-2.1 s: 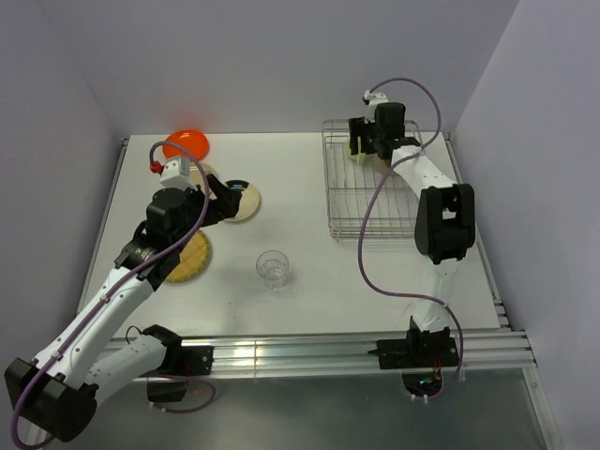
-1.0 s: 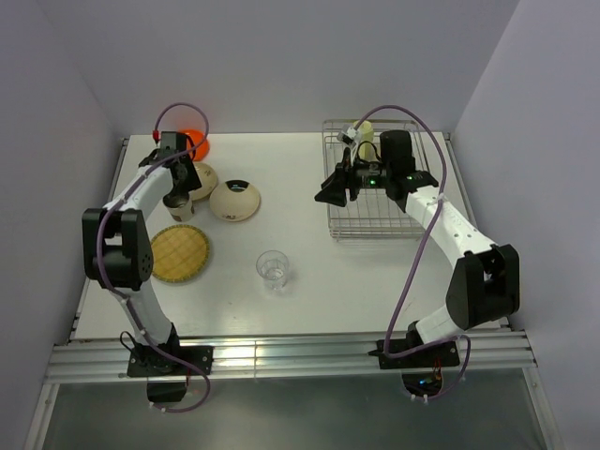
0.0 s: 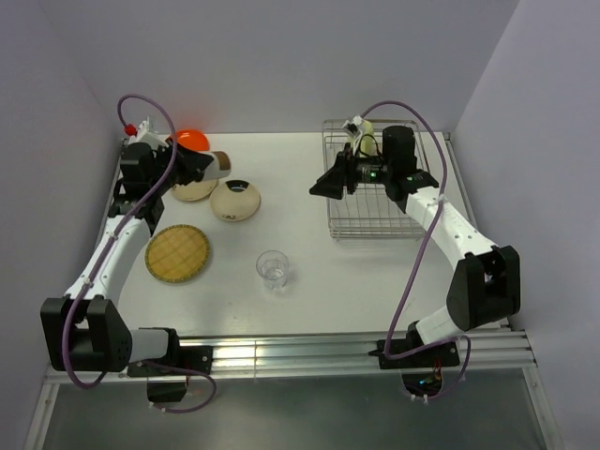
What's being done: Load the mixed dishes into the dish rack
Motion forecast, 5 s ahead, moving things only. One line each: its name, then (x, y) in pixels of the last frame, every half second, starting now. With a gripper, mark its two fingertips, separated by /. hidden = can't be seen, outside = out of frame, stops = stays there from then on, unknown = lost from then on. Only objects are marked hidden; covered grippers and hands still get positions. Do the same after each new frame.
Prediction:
white and brown cup: (215, 165) (282, 167) (292, 165) (295, 170) (304, 164) (336, 147) (346, 147) (337, 140) (335, 146) stops
robot's left gripper: (211, 158)/(212, 157) (276, 158)/(276, 157) (287, 159)/(287, 158) (289, 162)/(289, 162) (290, 170)/(290, 160) (244, 163)/(260, 155) (219, 194)/(238, 186) (213, 196)/(232, 187) (212, 201)/(232, 191) stops
robot's right gripper: (310, 190)/(317, 182) (295, 169)/(299, 181) (296, 165)/(298, 181) (294, 162)/(297, 173) (298, 164)/(301, 172) (333, 139)/(348, 139) (340, 146)/(359, 140) (329, 142)/(347, 131) (331, 150)/(348, 138) stops

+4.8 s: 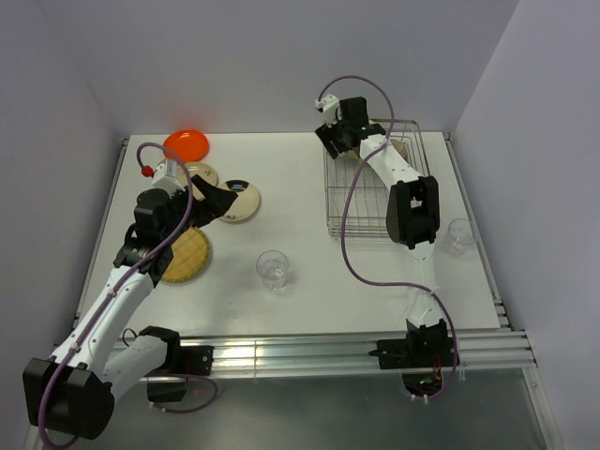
clear drinking glass: (273, 269) (273, 269) (273, 269) (273, 269) (273, 269) (273, 269) (273, 269) (273, 269) (273, 269) (277, 262) (283, 218)
robot's left gripper: (215, 203)/(235, 194) (215, 203)/(235, 194) (215, 205)/(234, 195) (215, 205)/(235, 195) (215, 205)/(235, 195) (216, 205)/(235, 196) (214, 205)/(235, 197) (236, 241)/(256, 234) (251, 277)/(267, 273) (263, 267)/(265, 266) (272, 210)/(273, 209)
robot's right gripper: (331, 151)/(347, 138) (332, 153)/(348, 139) (335, 161)/(350, 147) (335, 163)/(350, 148) (334, 163)/(349, 149) (332, 160)/(350, 143) (330, 155)/(350, 137) (319, 174)/(331, 151) (321, 216)/(329, 197) (322, 218)/(330, 198) (307, 180)/(312, 184)

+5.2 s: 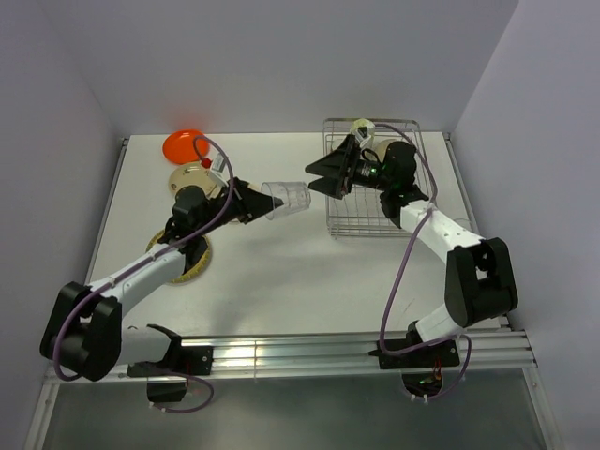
clear drinking glass: (285, 199) (290, 187) (289, 185) (313, 165) (339, 146) (358, 152) (376, 158) stops
robot's left gripper: (281, 201)/(281, 201) (287, 186)/(288, 186) (286, 184)/(286, 183) (269, 185)/(277, 182) (233, 192)/(252, 190) (230, 201)/(250, 198) stops
robot's right gripper: (306, 168)/(308, 184) (293, 167)/(292, 189) (292, 168)/(290, 187) (308, 165)/(308, 177) (340, 140)/(357, 137) (357, 167)/(377, 160) (367, 160)/(386, 153) (366, 165)/(386, 158) (365, 164)/(384, 157) stops

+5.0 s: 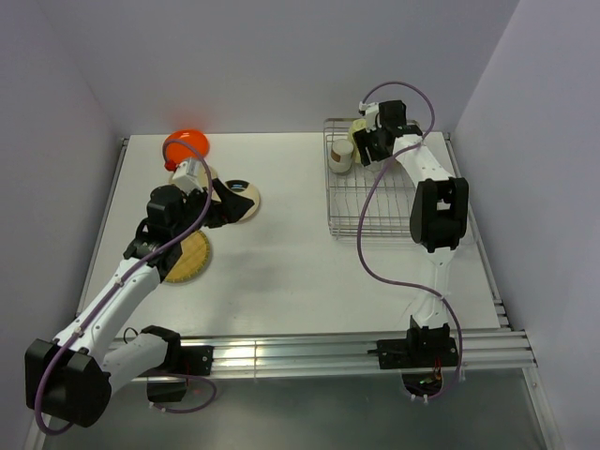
clear drinking glass: (458, 236) (458, 236) hidden (458, 236) (458, 236) hidden hidden hidden hidden hidden (359, 140)
robot's left gripper: (231, 205)/(252, 201) (231, 205)/(252, 201) (229, 203)/(251, 200) (230, 206)/(251, 204) (249, 211)/(266, 210) (250, 208)/(266, 208) (245, 207)/(262, 205) (243, 209)/(261, 206) (243, 209)/(261, 206) (248, 200)/(263, 196) (260, 173)/(266, 163)
robot's right gripper: (364, 162)/(382, 154) (362, 162)/(384, 153) (369, 147)/(392, 136) (409, 193)/(434, 186) (443, 239)/(466, 223) (455, 255)/(465, 233) (457, 259)/(463, 240) (457, 250)/(458, 248) (458, 253)/(459, 252) (464, 200)/(465, 199) (369, 157)/(370, 156)

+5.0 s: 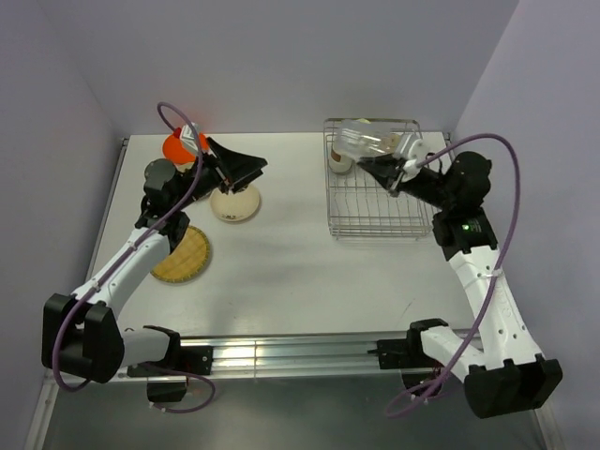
clear drinking glass: (359, 140) (300, 150) (283, 148) (276, 144) (273, 141) (272, 140) (261, 141) (248, 154) (258, 203) (263, 214) (264, 219)
robot's left gripper: (261, 171)/(265, 161) (263, 167)/(259, 159) (276, 159)/(274, 152) (278, 151)/(276, 144) (277, 147)/(274, 138) (280, 147)/(277, 140) (266, 145)/(266, 137) (247, 154)/(260, 148) (253, 202)/(268, 217) (259, 212)/(273, 229) (259, 215)/(273, 232)
robot's right gripper: (360, 159)/(361, 158) (299, 169)/(299, 167) (271, 167)/(272, 165) (266, 171)/(267, 169) (262, 158)/(263, 157) (260, 161)/(268, 153) (260, 181)/(276, 162) (281, 209)/(291, 174) (287, 189)/(290, 168) (260, 199)/(274, 186) (254, 203)/(275, 190)

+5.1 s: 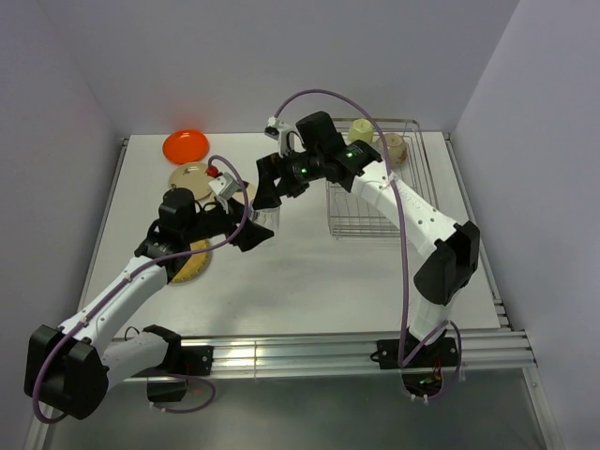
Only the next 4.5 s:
clear drinking glass: (264, 219) (265, 221) (268, 216) (296, 192) (370, 157) (405, 147) (404, 153) (398, 162) stops
robot's left gripper: (259, 215)/(273, 232) (259, 213)/(273, 230) (260, 212)/(274, 229) (247, 203)/(267, 223) (218, 196)/(247, 207) (213, 196)/(242, 204) (214, 196)/(242, 202) (214, 197)/(242, 202) (215, 197)/(242, 201) (220, 199)/(246, 201)
robot's right gripper: (253, 207)/(273, 195) (253, 216)/(270, 206) (257, 215)/(270, 207) (280, 190)/(293, 182) (383, 143)/(406, 143) (395, 135)/(418, 138) (400, 140)/(422, 144) (395, 158)/(416, 161) (393, 157)/(414, 159) (390, 160)/(416, 163)

